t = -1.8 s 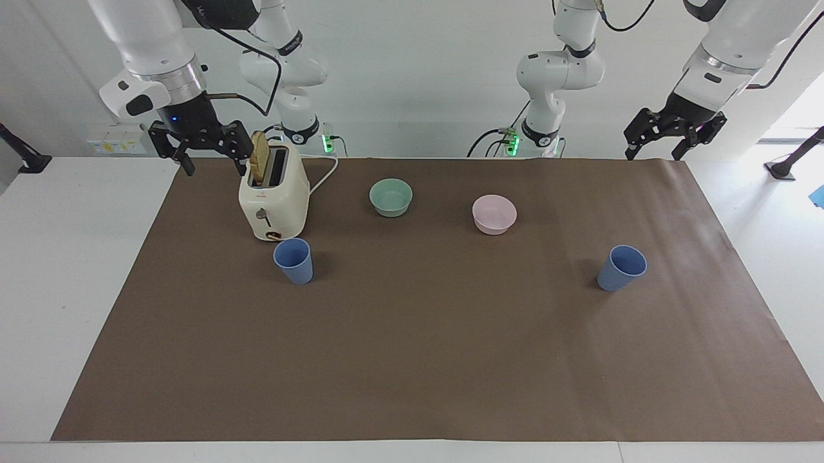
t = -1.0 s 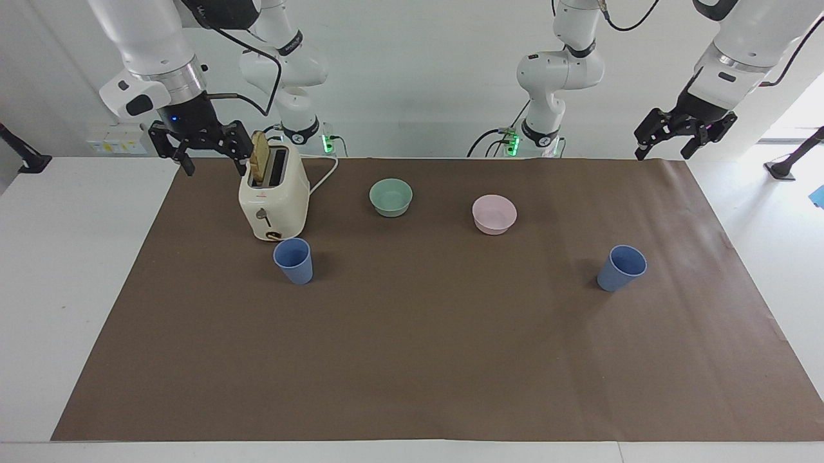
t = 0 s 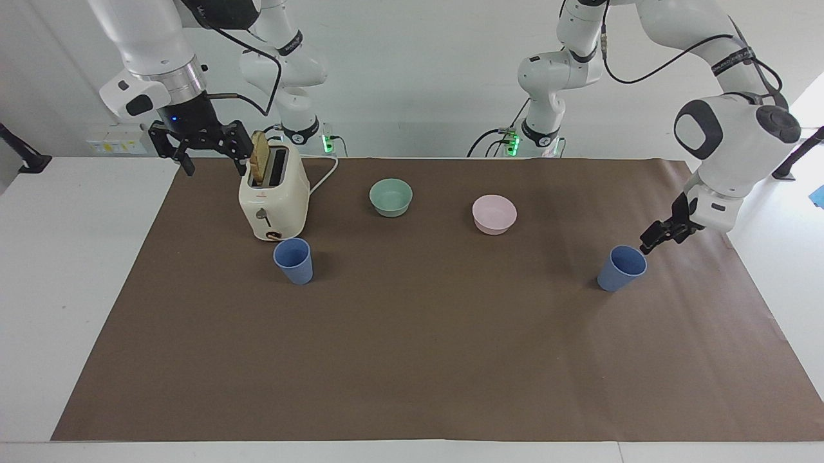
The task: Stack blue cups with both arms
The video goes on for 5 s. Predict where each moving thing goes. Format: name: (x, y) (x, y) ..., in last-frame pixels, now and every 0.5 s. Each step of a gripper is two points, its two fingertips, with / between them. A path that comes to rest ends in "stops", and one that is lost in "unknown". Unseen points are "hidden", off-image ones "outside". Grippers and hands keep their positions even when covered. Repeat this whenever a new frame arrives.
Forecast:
blue cup: (622, 268) (622, 268) (626, 273) (627, 270) (526, 265) (467, 269) (438, 271) stops
robot's left gripper: (647, 252)/(678, 241) (634, 268)/(662, 257) (644, 267)/(647, 266) (650, 263)/(652, 262) (540, 258)/(542, 258) (469, 267)/(470, 267) (450, 267)/(452, 266) (446, 268)/(469, 261) (492, 250)/(527, 240) (571, 227)/(611, 222) (619, 195)/(662, 195)
robot's right gripper: (193, 172)/(241, 173) (193, 172)/(241, 173) (193, 172)/(241, 173) (193, 172)/(241, 173) (193, 172)/(241, 172) (193, 172)/(241, 172) (193, 172)/(241, 172) (193, 172)/(241, 172) (193, 172)/(241, 172) (182, 172)/(229, 173) (212, 202)/(255, 201)

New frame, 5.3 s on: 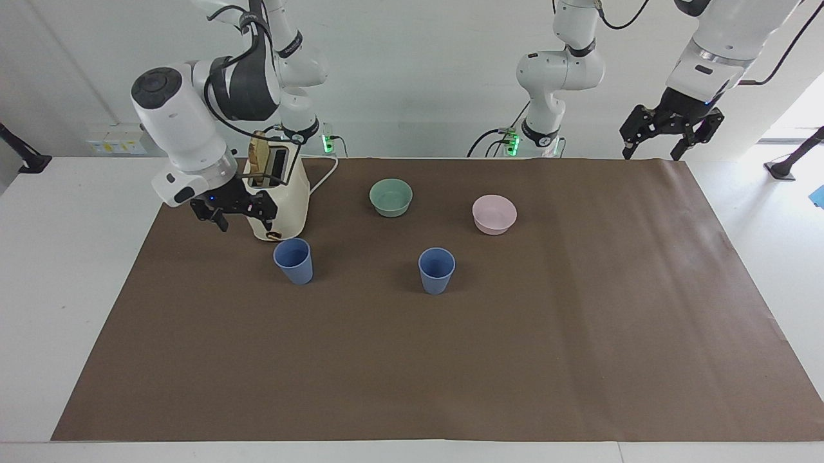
blue cup: (294, 260) (294, 260) (294, 260) (294, 261) (300, 262) (325, 245) (393, 231) (427, 236) (438, 240) (436, 245) (436, 252)
robot's right gripper: (227, 228)/(268, 228) (246, 253)/(284, 252) (258, 259)/(295, 258) (267, 263)/(285, 262) (277, 263)/(279, 263) (302, 241)/(304, 241) (373, 226)/(375, 226) (405, 234)/(407, 233) (417, 237)/(420, 237) (416, 240)/(418, 240) (417, 248)/(418, 248)

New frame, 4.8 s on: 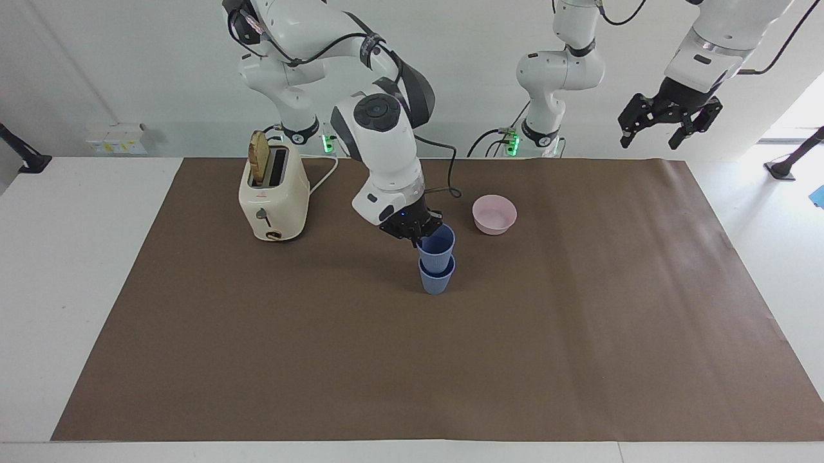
blue cup: (435, 250) (436, 257) (436, 262) stops
robot's right gripper: (416, 245)/(418, 245) (418, 254)/(420, 254) (418, 258)/(422, 258) (409, 259)/(428, 258) (365, 254)/(406, 255) (308, 240)/(351, 242) (257, 215)/(303, 216) (213, 175)/(263, 176) (179, 152)/(231, 154) (175, 156)/(226, 158) (187, 156)/(236, 157)

